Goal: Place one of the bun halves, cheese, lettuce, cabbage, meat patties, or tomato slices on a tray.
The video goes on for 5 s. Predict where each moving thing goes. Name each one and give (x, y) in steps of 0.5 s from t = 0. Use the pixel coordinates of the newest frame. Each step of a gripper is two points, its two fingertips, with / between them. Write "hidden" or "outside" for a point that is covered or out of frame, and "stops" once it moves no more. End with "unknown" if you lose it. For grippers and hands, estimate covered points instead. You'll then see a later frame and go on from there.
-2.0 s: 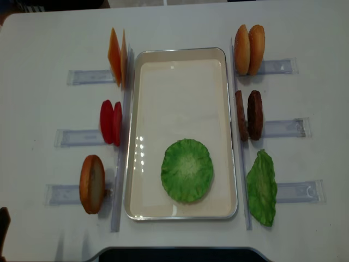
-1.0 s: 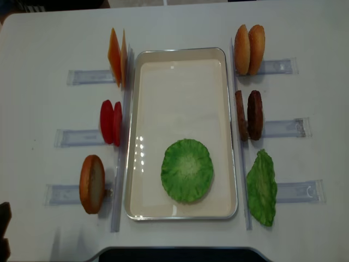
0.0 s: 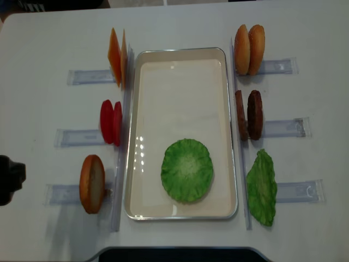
black robot gripper: (24, 166)/(20, 188) (34, 148)/(23, 164) (38, 136)/(21, 143) (45, 129)/(19, 135) (48, 111)/(22, 117) (52, 106)/(27, 113) (56, 106)/(32, 114) (78, 107)/(54, 114) (96, 112)/(72, 117) (112, 123)/(87, 127) (121, 120)/(97, 123)

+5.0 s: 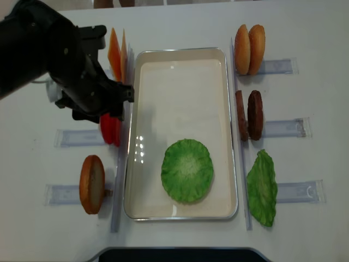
red tomato slice: (117, 124) (117, 124) (117, 124) (117, 124) (117, 124) (117, 124) (117, 125) (116, 126) (126, 132) (143, 142) (161, 152)
black robot gripper: (122, 120)/(98, 122) (129, 121)/(106, 123) (132, 122)/(109, 122) (128, 122)/(109, 122) (122, 122)/(112, 122) (117, 123)/(113, 123) (116, 124)/(112, 123) (115, 124)/(111, 124) (124, 130)/(120, 130) (141, 140)/(137, 141) (157, 150)/(153, 152)

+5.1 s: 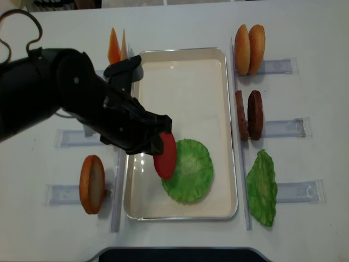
red tomato slice: (165, 154) (182, 152) (193, 160) (194, 164) (195, 165) (196, 166) (195, 166) (192, 168) (188, 170) stops
black robot gripper: (161, 153)/(157, 154) (178, 152)/(173, 154) (189, 160)/(184, 162) (190, 163)/(185, 165) (191, 165)/(186, 166) (191, 165)/(187, 167) (191, 165)/(187, 167) (187, 166)/(179, 168) (181, 161)/(169, 163) (170, 148)/(157, 148) (155, 132)/(142, 131)

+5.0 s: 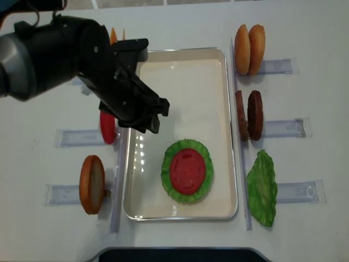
black robot gripper: (157, 133)/(145, 132) (127, 121)/(113, 121) (96, 109)/(82, 110) (72, 103)/(58, 105) (56, 105)/(41, 107) (46, 142)/(32, 146) (38, 180)/(24, 190) (27, 194)/(14, 211) (15, 194)/(9, 218) (3, 194)/(3, 226) (2, 193)/(2, 232)

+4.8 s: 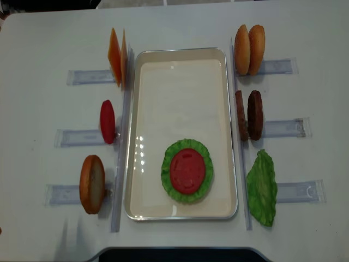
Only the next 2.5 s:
black robot gripper: (0, 193)/(1, 231) (5, 193)/(4, 233) (9, 196)/(7, 238) (9, 202)/(8, 247) (7, 206)/(6, 254) (5, 208)/(4, 260)

